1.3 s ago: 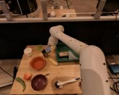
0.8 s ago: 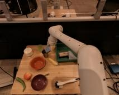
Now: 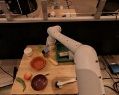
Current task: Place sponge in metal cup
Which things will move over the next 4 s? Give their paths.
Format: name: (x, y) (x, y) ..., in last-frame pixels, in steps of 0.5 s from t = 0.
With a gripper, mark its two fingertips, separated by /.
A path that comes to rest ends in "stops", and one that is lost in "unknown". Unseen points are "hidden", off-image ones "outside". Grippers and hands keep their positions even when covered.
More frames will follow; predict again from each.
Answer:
blue sponge: (47, 49) (46, 50) (46, 49) (45, 49) (44, 49) (44, 50) stops
robot's right gripper: (49, 49)/(49, 48) (48, 50)/(48, 49) (48, 49)/(48, 49) (48, 48)/(47, 48) (46, 49)/(46, 48) (45, 50)/(45, 50) (46, 52)/(44, 50) (50, 53)/(42, 48) (50, 53)/(41, 48)

